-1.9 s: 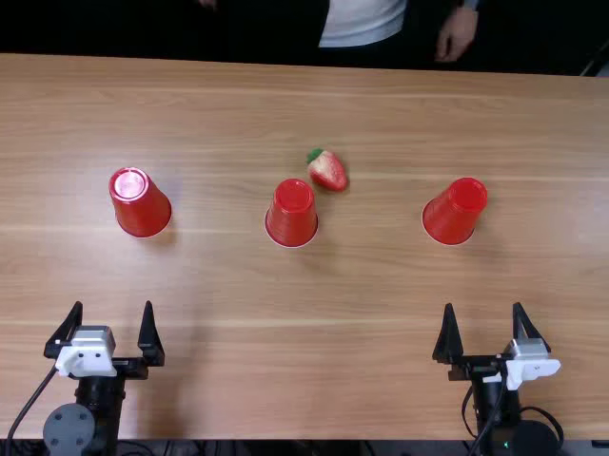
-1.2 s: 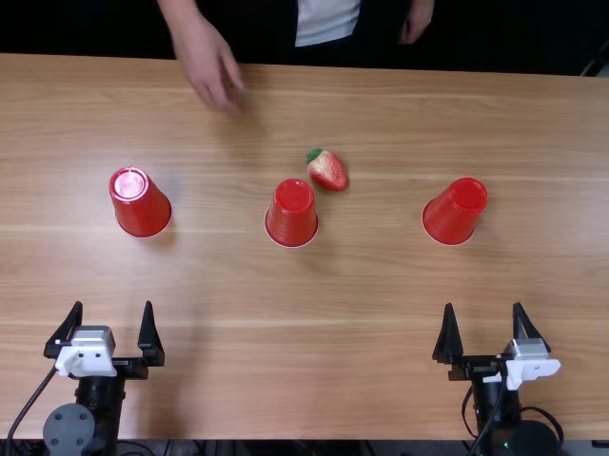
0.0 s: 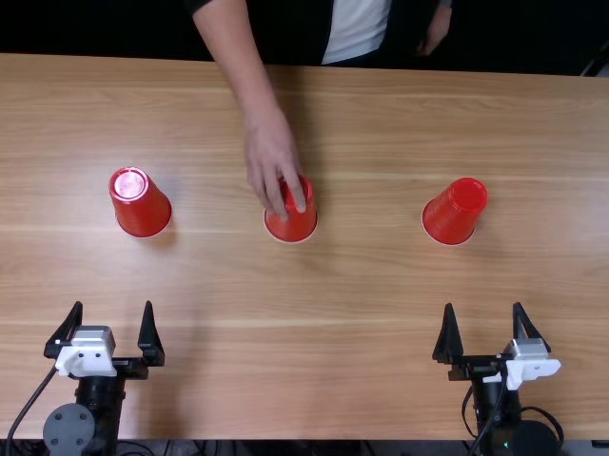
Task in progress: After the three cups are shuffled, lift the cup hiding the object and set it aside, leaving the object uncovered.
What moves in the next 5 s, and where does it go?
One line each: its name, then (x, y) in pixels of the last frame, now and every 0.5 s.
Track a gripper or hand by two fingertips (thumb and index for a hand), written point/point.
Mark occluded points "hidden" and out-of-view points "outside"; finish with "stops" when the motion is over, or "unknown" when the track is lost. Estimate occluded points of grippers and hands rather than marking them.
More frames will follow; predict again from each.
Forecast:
red plastic cup: (140, 202) (140, 203) (135, 219) (258, 278) (387, 244) (424, 208) (424, 209) (377, 190) (331, 180) (313, 192) (295, 204)
red plastic cup: (290, 209) (289, 217) (289, 217) (289, 218) (289, 218) (289, 218) (289, 218) (347, 244) (399, 259) (411, 242) (422, 226)
red plastic cup: (454, 212) (454, 212) (450, 206) (328, 168) (190, 182) (148, 203) stops
hand on the left: (299, 177)/(302, 210) (292, 179)/(293, 214) (192, 164)/(181, 204) (269, 213)/(265, 253) (398, 190)/(399, 221) (382, 144)/(381, 171) (290, 122)/(291, 148) (340, 165)/(342, 200) (373, 179)/(376, 216) (306, 116)/(304, 140) (238, 53)/(232, 63)
hand on the right: (420, 50)/(423, 54) (426, 56)/(426, 65) (435, 130)/(442, 156) (335, 118)/(334, 145) (189, 134)/(178, 154) (228, 144)/(222, 166) (381, 123)/(386, 153) (389, 116)/(394, 145) (375, 106)/(379, 129) (409, 81)/(414, 96) (443, 56)/(450, 63)

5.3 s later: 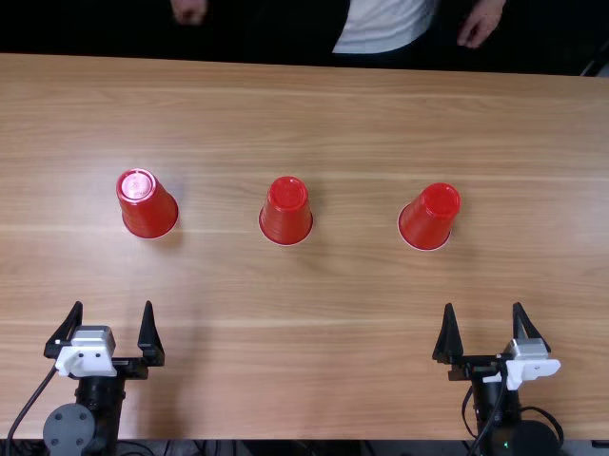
hand on the left: (202, 20)/(194, 23) (188, 14)/(180, 13) (202, 24)/(193, 24) (214, 33)/(205, 33) (217, 37)/(208, 37) (220, 40)/(210, 40) (223, 45)/(213, 44) (225, 47)/(214, 46) stops
hand on the right: (461, 43)/(469, 46) (402, 43)/(402, 49) (408, 46)/(409, 51) (417, 47)/(420, 52) (422, 47)/(426, 52) (427, 46)/(433, 51) (427, 51)/(437, 54) (431, 54)/(441, 56) (428, 54)/(438, 57) stops
robot's left gripper: (85, 302)/(150, 302) (85, 302)/(150, 302) (84, 303)/(151, 306) (36, 287)/(116, 286) (18, 279)/(101, 276) (23, 260)/(104, 258) (33, 251)/(110, 249) (48, 227)/(123, 230) stops
robot's right gripper: (449, 303)/(515, 301) (449, 303)/(515, 301) (481, 299)/(550, 306) (500, 286)/(576, 294) (482, 267)/(556, 269) (452, 248)/(520, 242) (442, 220)/(507, 213) (430, 202)/(490, 197) (418, 196)/(474, 191) (412, 198)/(466, 194) (411, 201)/(442, 198)

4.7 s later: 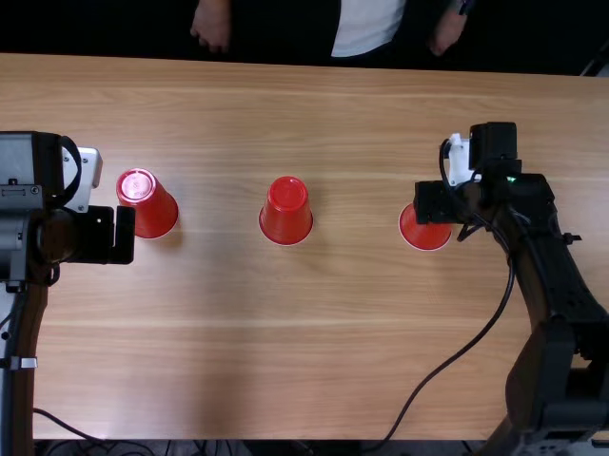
red plastic cup: (428, 217) (432, 202) (437, 188) (511, 211) (511, 247) (502, 254) stops
robot's left gripper: (52, 226)/(126, 229) (52, 226)/(126, 229) (52, 227)/(126, 230) (52, 228)/(126, 231) (52, 228)/(126, 231) (48, 230)/(124, 233) (42, 233)/(120, 236) (38, 254)/(118, 257) (41, 284)/(120, 286) (49, 326)/(126, 328) (66, 346)/(136, 340)
robot's right gripper: (413, 200)/(460, 197) (409, 201)/(440, 198) (428, 175)/(463, 171) (506, 195)/(541, 200) (504, 230)/(538, 236) (493, 232)/(534, 239) (498, 222)/(551, 231) (450, 213)/(510, 210) (411, 249)/(472, 240) (425, 286)/(490, 275) (444, 329)/(511, 321)

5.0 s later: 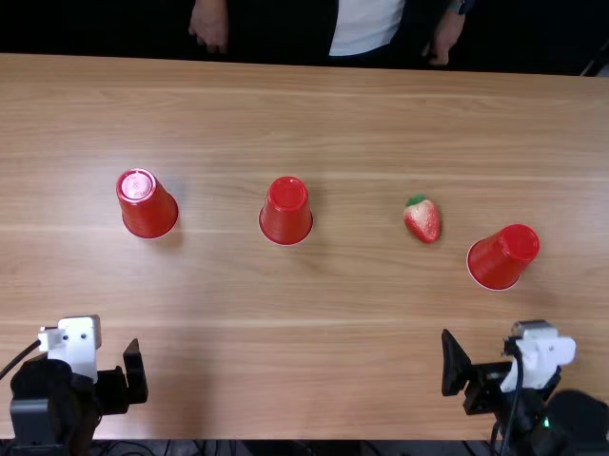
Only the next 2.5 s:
robot's left gripper: (66, 346)/(136, 340) (64, 352)/(134, 346) (60, 320)/(130, 314) (67, 301)/(135, 296) (71, 304)/(137, 300) (71, 304)/(137, 300)
robot's right gripper: (444, 329)/(511, 321) (440, 353)/(507, 345) (452, 321)/(522, 314) (445, 304)/(513, 297) (440, 306)/(506, 300) (440, 306)/(506, 300)

